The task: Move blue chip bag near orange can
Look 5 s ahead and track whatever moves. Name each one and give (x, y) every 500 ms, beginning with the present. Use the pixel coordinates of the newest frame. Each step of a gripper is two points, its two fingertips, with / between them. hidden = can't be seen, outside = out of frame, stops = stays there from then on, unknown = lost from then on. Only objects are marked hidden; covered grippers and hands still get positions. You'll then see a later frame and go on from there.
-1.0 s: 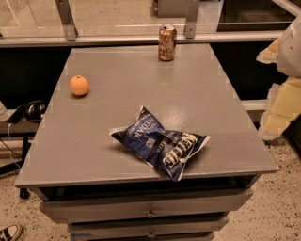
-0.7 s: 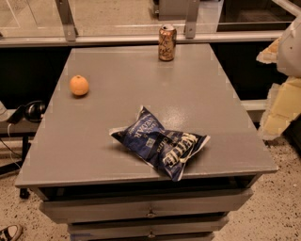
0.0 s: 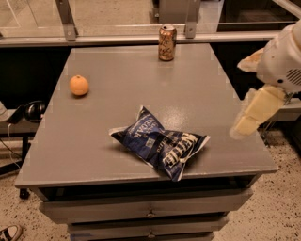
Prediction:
blue chip bag: (159, 144) (159, 144) (159, 144) (158, 142) (154, 137) (168, 120) (182, 104) (194, 89) (194, 88) (198, 70) (207, 50)
robot gripper with yellow fingers: (235, 135)/(238, 66) (207, 145)/(215, 83) (186, 159)/(197, 101) (173, 160)/(186, 113) (166, 151)/(176, 123) (180, 132)/(188, 113) (195, 112)/(200, 103) (207, 96)/(212, 89) (206, 95)/(211, 88) (208, 78)/(213, 71) (216, 58)/(220, 52)

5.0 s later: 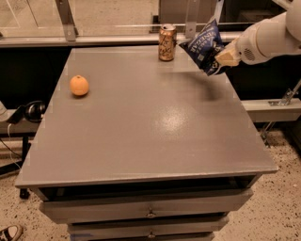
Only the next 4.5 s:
blue chip bag: (207, 50) (207, 35) (207, 28) (202, 32) (198, 35) (193, 40) (192, 45) (192, 49) stops
robot gripper with yellow fingers: (216, 58)/(220, 52) (213, 45)/(217, 39) (210, 37)/(214, 32) (205, 40)/(210, 35) (200, 43)/(205, 38) (194, 47)/(200, 41) (186, 54)/(197, 40) (181, 59)/(197, 39) (188, 60)/(203, 43) (200, 61)/(215, 46)

